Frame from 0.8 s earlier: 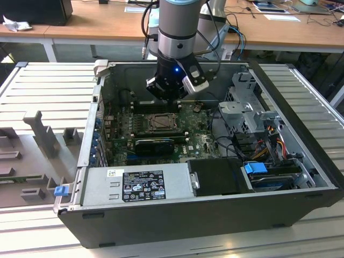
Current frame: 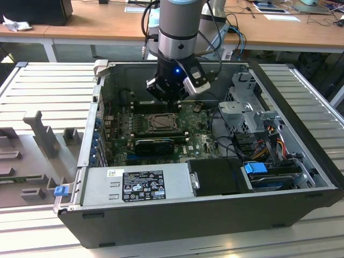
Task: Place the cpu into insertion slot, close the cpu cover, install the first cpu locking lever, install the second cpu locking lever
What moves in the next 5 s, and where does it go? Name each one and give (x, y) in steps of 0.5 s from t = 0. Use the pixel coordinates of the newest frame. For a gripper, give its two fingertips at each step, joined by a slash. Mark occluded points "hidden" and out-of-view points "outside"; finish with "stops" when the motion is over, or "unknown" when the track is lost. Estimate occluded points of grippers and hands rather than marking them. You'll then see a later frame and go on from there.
gripper: (170, 110)/(169, 110) (170, 111)/(169, 111) (170, 112)/(170, 112) (170, 116)/(169, 116) (169, 119)/(168, 119) (168, 122)/(168, 122) (162, 125)/(162, 125) (156, 128)/(156, 128) (154, 131)/(154, 131) (153, 131)/(152, 131) (150, 131)/(150, 131)

